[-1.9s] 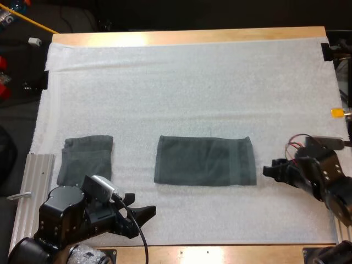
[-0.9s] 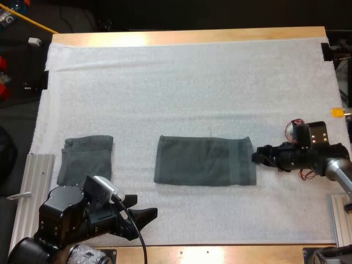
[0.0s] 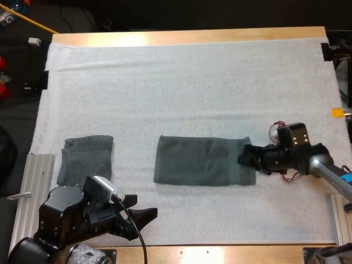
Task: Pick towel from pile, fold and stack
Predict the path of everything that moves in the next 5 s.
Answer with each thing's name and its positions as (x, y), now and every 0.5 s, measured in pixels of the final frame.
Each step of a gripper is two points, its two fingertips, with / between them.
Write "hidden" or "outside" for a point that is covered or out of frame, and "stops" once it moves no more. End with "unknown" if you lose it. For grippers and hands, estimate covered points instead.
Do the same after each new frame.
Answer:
dark grey towel: (205, 161) (227, 158) (241, 157) (223, 161) (219, 161) stops
robot's left gripper: (139, 202)/(156, 210) (139, 202)/(156, 210) (139, 202)/(156, 210) (139, 202)/(156, 210) (139, 202)/(156, 210) (139, 202)/(156, 210) (139, 201)/(156, 210) (138, 203)/(156, 211) (138, 203)/(156, 211) (138, 203)/(156, 211) (146, 187)/(165, 193)
robot's right gripper: (241, 161)/(251, 163) (263, 153)/(263, 153) (283, 149)/(284, 148) (232, 156)/(233, 156) (216, 155)/(217, 155) (199, 154)/(216, 154) (186, 165)/(204, 162) (183, 167)/(201, 165) (215, 167)/(237, 159) (243, 171)/(266, 161) (249, 169)/(272, 160)

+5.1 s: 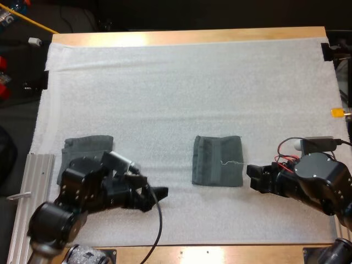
dark grey towel: (218, 161) (218, 161) (218, 161) (218, 161) (218, 161) (212, 162) (200, 163) (160, 162) (116, 161) (100, 160) (93, 160)
robot's left gripper: (150, 181)/(169, 186) (167, 161)/(186, 161) (183, 165)/(201, 164) (190, 170)/(207, 166) (197, 175)/(214, 169) (214, 178)/(231, 172) (211, 175)/(213, 175) (148, 165)/(150, 166) (109, 165)/(112, 166) (90, 162)/(93, 162) (80, 160)/(83, 160)

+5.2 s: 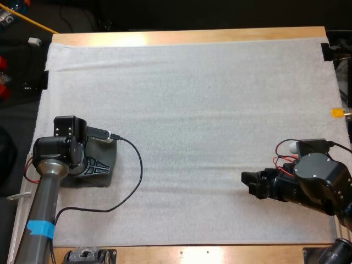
robot's left gripper: (79, 160)/(83, 160) (57, 160)/(85, 160) (80, 165)/(106, 163) (88, 170)/(112, 165) (90, 166)/(113, 161) (93, 144)/(115, 137) (100, 141)/(120, 133) (85, 123)/(109, 116) (75, 139)/(102, 132) (79, 154)/(107, 152) (72, 164)/(102, 162)
robot's right gripper: (243, 176)/(265, 166) (243, 176)/(265, 166) (243, 176)/(265, 166) (243, 177)/(265, 166) (242, 178)/(263, 167) (242, 178)/(263, 167) (242, 178)/(263, 167) (241, 176)/(262, 166) (242, 152)/(265, 144) (284, 136)/(310, 131) (315, 144)/(343, 141)

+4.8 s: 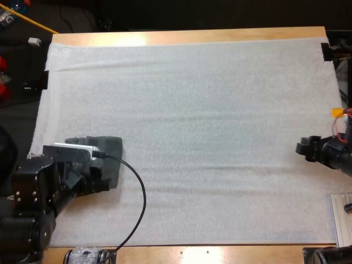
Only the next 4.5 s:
robot's left gripper: (73, 162)/(103, 159) (67, 179)/(98, 179) (56, 227)/(90, 229) (56, 237)/(89, 240) (59, 237)/(92, 241) (57, 230)/(90, 234) (69, 199)/(100, 203) (75, 185)/(105, 188) (79, 186)/(108, 189) (79, 186)/(108, 189)
robot's right gripper: (306, 144)/(333, 139) (321, 151)/(351, 146) (335, 175)/outside (350, 206)/outside outside outside (351, 193)/outside (333, 188)/outside (327, 189)/outside (327, 189)/outside

